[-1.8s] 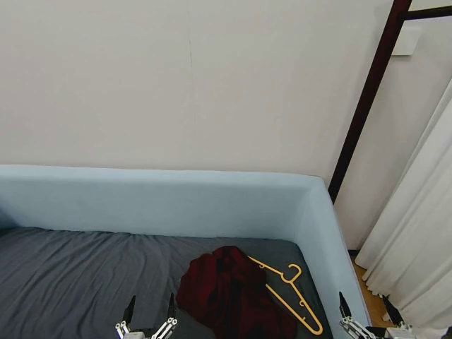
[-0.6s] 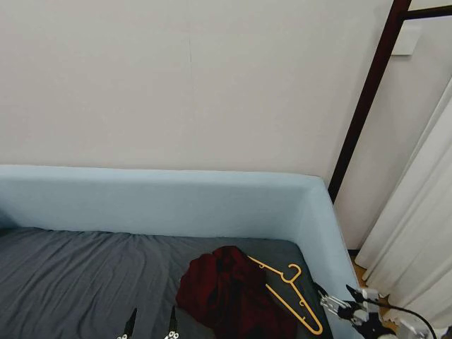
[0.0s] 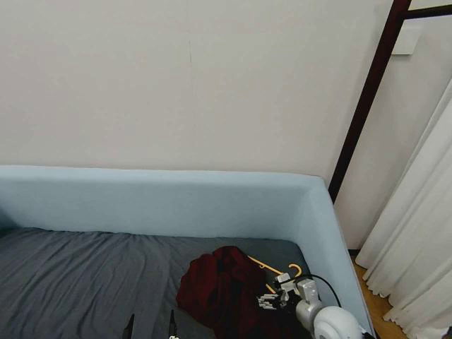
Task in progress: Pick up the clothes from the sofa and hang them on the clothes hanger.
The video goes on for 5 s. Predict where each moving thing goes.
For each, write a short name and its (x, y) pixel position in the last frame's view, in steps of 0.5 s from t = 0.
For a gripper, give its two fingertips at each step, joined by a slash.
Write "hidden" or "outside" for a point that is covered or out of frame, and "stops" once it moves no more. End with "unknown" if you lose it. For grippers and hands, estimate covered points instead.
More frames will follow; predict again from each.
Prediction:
dark red shirt: (234, 297) (234, 297) (234, 297) (234, 297) (234, 295) (236, 288) (255, 252) (282, 219) (266, 260) (252, 293) (247, 295)
robot's left gripper: (136, 318)/(172, 313) (131, 324)/(167, 318) (117, 323)/(155, 318) (115, 322)/(153, 316) (116, 320)/(153, 314) (117, 316)/(154, 311) (116, 311)/(154, 306) (116, 310)/(154, 305) (108, 315)/(147, 309) (100, 320)/(138, 311) (95, 325)/(134, 315)
robot's right gripper: (278, 282)/(257, 290) (263, 287)/(243, 295) (261, 289)/(245, 294) (256, 294)/(251, 296) (256, 289)/(256, 289) (270, 253)/(270, 253) (292, 182)/(292, 182) (326, 106)/(326, 106) (283, 165)/(283, 165) (229, 249)/(229, 249) (189, 255)/(189, 255)

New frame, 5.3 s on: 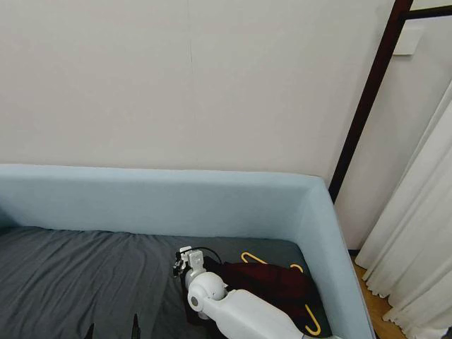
robot's left gripper: (94, 327)/(133, 317) (94, 326)/(134, 316) (104, 324)/(142, 315) (109, 325)/(147, 317) (109, 328)/(147, 320) (108, 327)/(145, 318) (107, 327)/(144, 318) (109, 323)/(146, 315) (137, 299)/(167, 297) (165, 305)/(190, 303) (171, 300)/(194, 297)
robot's right gripper: (179, 260)/(179, 260) (196, 277)/(186, 284) (260, 261)/(239, 272) (273, 293)/(250, 299) (270, 303)/(250, 297) (262, 303)/(249, 297) (255, 301)/(253, 300) (253, 299)/(253, 299) (262, 285)/(262, 285) (269, 282)/(269, 282) (270, 284)/(270, 284)

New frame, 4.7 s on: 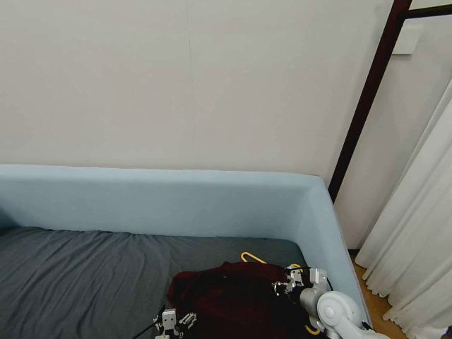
dark red shirt: (242, 302) (242, 302) (242, 302) (239, 288) (235, 274) (232, 257) (233, 228) (234, 200) (216, 212) (212, 243) (211, 268)
robot's left gripper: (166, 306)/(190, 303) (174, 298)/(196, 295) (184, 301)/(192, 299) (185, 296)/(185, 296) (181, 246)/(181, 246) (175, 188)/(175, 188) (183, 128)/(183, 128) (168, 126)/(168, 126) (147, 113)/(147, 113) (149, 150)/(150, 150) (160, 210)/(160, 210)
robot's right gripper: (270, 282)/(270, 282) (270, 285)/(270, 285) (272, 284)/(272, 284) (273, 284)/(273, 284) (277, 252)/(277, 252) (277, 187)/(277, 187) (286, 129)/(285, 129) (286, 122)/(286, 122) (298, 112)/(298, 112) (277, 164)/(276, 164) (248, 233)/(248, 233)

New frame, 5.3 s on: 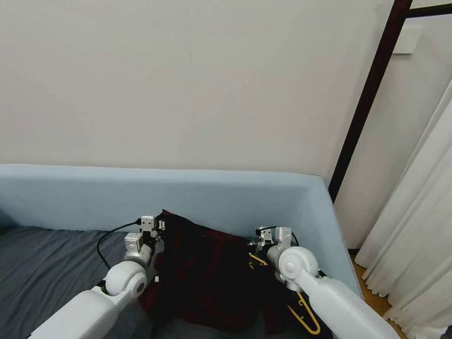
dark red shirt: (210, 278) (211, 280) (210, 285) (213, 286) stops
yellow clothes hanger: (284, 290) (284, 290) (284, 290) (284, 290) (284, 290) (284, 290) (283, 290) (281, 281) (278, 270) (268, 264) (247, 266)
robot's left gripper: (163, 214)/(163, 214) (168, 221)/(168, 221) (170, 224)/(170, 224) (174, 228)/(174, 228) (176, 232)/(176, 232) (177, 230)/(177, 230) (177, 230)/(177, 230) (175, 230)/(175, 230) (171, 230)/(171, 230) (175, 228)/(176, 228) (183, 222)/(183, 222)
robot's right gripper: (247, 243)/(247, 243) (251, 242)/(251, 242) (261, 244)/(252, 244) (296, 271)/(276, 272) (310, 286)/(289, 288) (304, 288)/(294, 289) (295, 292)/(294, 292) (302, 271)/(301, 272) (301, 252)/(300, 252) (288, 262)/(287, 262) (265, 268)/(264, 269)

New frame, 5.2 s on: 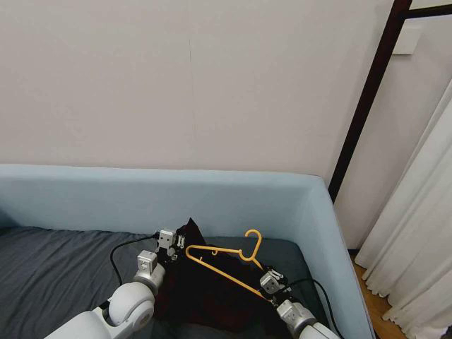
yellow clothes hanger: (239, 266) (243, 258) (247, 250) (251, 245) (255, 245) (258, 245) (254, 243) (250, 242) (247, 244) (246, 246) (251, 246)
robot's left gripper: (185, 227)/(185, 227) (193, 234)/(193, 234) (207, 243)/(207, 243) (222, 232)/(222, 232) (209, 208)/(209, 208) (198, 202)/(198, 202) (220, 213)/(220, 213) (231, 220)/(231, 220) (248, 227)/(248, 227) (250, 231)/(250, 231) (244, 241)/(249, 244)
robot's right gripper: (260, 265)/(259, 266) (261, 261)/(260, 261) (268, 249)/(267, 250) (268, 245)/(268, 245) (272, 243)/(271, 243) (276, 240)/(275, 241) (273, 237)/(272, 238) (266, 238)/(265, 239) (263, 241)/(262, 242) (262, 244)/(261, 245) (266, 242)/(265, 243)

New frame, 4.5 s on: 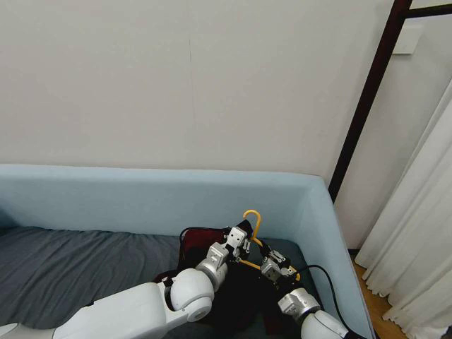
dark red shirt: (220, 282) (220, 282) (220, 281) (219, 281) (216, 281) (214, 280) (213, 281) (212, 283) (211, 284) (210, 285) (209, 287)
yellow clothes hanger: (246, 246) (251, 246) (255, 245) (256, 244) (253, 241) (251, 237) (247, 238) (242, 239) (236, 240) (228, 240) (216, 240)
robot's left gripper: (250, 231)/(250, 231) (244, 241)/(249, 244) (223, 242)/(241, 255) (202, 218)/(225, 236) (214, 206)/(229, 228) (223, 222)/(228, 247) (225, 221)/(227, 243) (227, 236)/(228, 245) (226, 245)/(226, 246) (205, 231)/(205, 232) (195, 238)/(195, 238)
robot's right gripper: (262, 244)/(261, 245) (266, 242)/(265, 243) (268, 244)/(267, 245) (274, 243)/(273, 243) (271, 236)/(270, 237) (271, 233)/(270, 234) (266, 233)/(265, 234) (260, 234)/(259, 235) (258, 236)/(257, 237) (262, 241)/(253, 251) (271, 265)/(251, 283)

